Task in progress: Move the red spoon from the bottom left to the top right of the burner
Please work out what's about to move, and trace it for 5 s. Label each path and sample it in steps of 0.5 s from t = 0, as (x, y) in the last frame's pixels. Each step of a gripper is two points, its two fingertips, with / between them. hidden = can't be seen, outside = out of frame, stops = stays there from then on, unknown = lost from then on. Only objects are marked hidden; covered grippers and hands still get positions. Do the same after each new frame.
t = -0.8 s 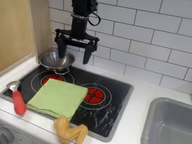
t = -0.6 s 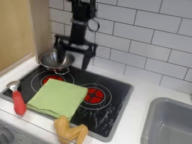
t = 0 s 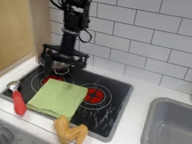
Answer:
red-handled spoon: (17, 98) (17, 98) (17, 98) (17, 98) (17, 98) (15, 98) (10, 97) (12, 93) (45, 86) (90, 84) (108, 92)
black robot gripper: (47, 75)/(74, 81) (10, 86)/(40, 88) (4, 93)/(33, 90) (0, 99)/(27, 96) (2, 103)/(25, 98) (5, 102)/(22, 100) (2, 99)/(16, 97) (5, 90)/(17, 88) (41, 80)/(50, 79) (87, 76)/(94, 76) (105, 86)/(112, 85)

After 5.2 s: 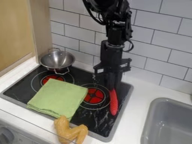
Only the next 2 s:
red-handled spoon: (112, 96) (112, 95) (116, 92) stops
black robot gripper: (109, 91)/(116, 90) (108, 91)/(116, 89) (105, 90)/(118, 87) (101, 86)/(120, 82) (93, 72)/(116, 70)

